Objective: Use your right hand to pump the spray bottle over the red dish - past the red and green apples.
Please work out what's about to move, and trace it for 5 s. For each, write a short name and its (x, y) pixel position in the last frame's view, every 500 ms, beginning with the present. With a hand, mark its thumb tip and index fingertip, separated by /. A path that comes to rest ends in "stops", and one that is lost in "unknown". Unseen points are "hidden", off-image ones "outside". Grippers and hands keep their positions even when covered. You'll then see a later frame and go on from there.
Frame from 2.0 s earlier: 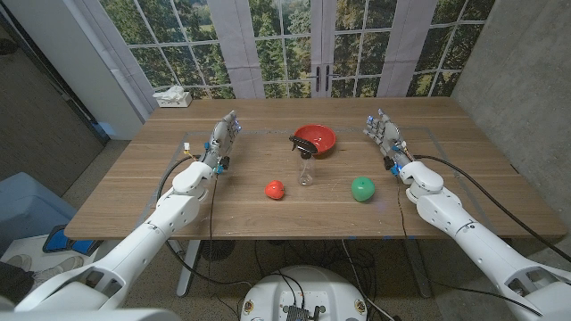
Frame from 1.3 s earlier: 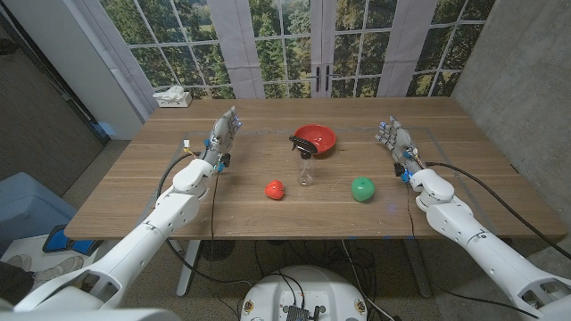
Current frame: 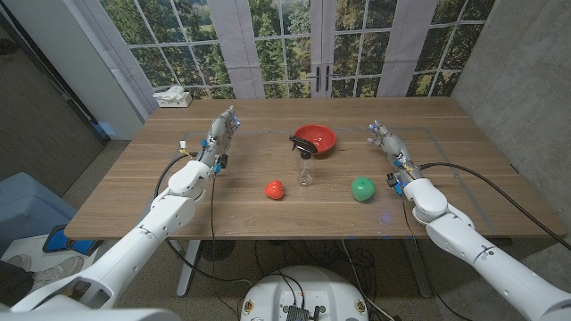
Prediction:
right robot hand: (368, 139)/(375, 121) (365, 140)/(369, 123) (365, 141)/(366, 126) (363, 142)/(363, 128) (360, 142)/(358, 130) (355, 144)/(352, 133) (345, 144)/(347, 137) (338, 150)/(342, 141) (331, 158)/(337, 145) (324, 164)/(332, 148) (317, 167)/(328, 150)

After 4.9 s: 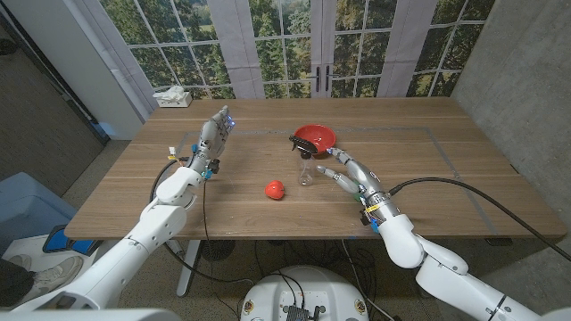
right robot hand: (318, 168)/(328, 150) (313, 167)/(325, 149) (309, 166)/(322, 148) (304, 164)/(318, 145) (302, 162)/(315, 144) (299, 160)/(313, 144) (296, 157)/(310, 142) (294, 155)/(306, 141) (291, 153)/(302, 139) (289, 153)/(299, 138) (288, 153)/(295, 137)

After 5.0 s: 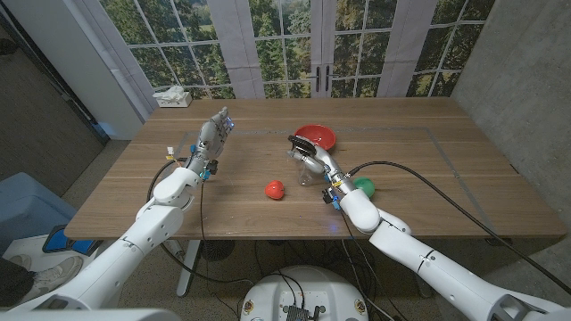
clear spray bottle with black nozzle: (304, 160) (307, 160) (308, 159) (310, 159) (312, 160) (313, 160) (314, 160) (316, 159) (320, 155) (326, 149) (332, 145)
right robot hand: (288, 153)/(295, 137) (293, 151)/(293, 136) (294, 149)/(292, 136) (295, 150)/(290, 139) (298, 151)/(291, 142) (300, 152)/(293, 143) (301, 152)/(296, 145) (303, 151)/(299, 144) (307, 147)/(303, 140) (312, 142)/(309, 135) (318, 137)/(316, 131)

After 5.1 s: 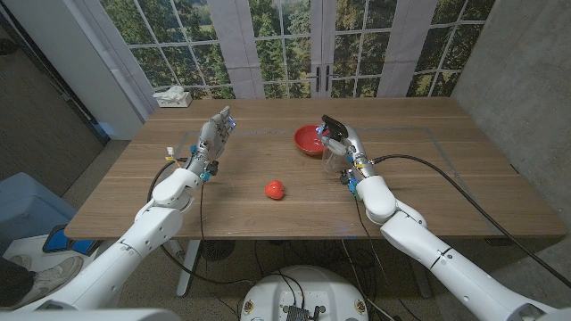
clear spray bottle with black nozzle: (334, 144) (339, 141) (340, 137) (336, 135) (333, 132) stops
right robot hand: (319, 136)/(318, 130) (326, 134)/(323, 127) (327, 130)/(324, 123) (324, 128)/(320, 121) (321, 126)/(317, 119) (319, 124)/(314, 117) (320, 123)/(316, 117) (319, 125)/(315, 119) (318, 127)/(314, 122) (317, 129)/(314, 124) (315, 130)/(314, 126)

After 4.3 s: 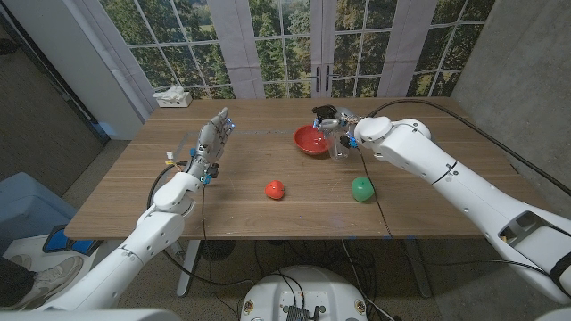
right robot hand: (318, 128)/(314, 124) (315, 130)/(314, 125) (313, 131)/(314, 126) stops

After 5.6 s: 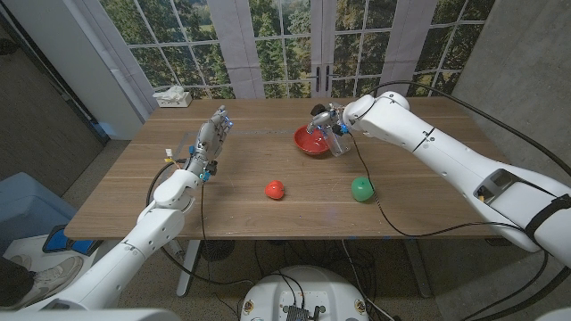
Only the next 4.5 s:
right robot hand: (309, 131)/(313, 128) (308, 132)/(313, 129) (308, 133)/(313, 130) (308, 134)/(312, 131) (310, 132)/(314, 129) (311, 130)/(314, 125) (312, 127)/(313, 122) (314, 124)/(314, 118) (318, 122)/(317, 115) (321, 122)/(318, 115)

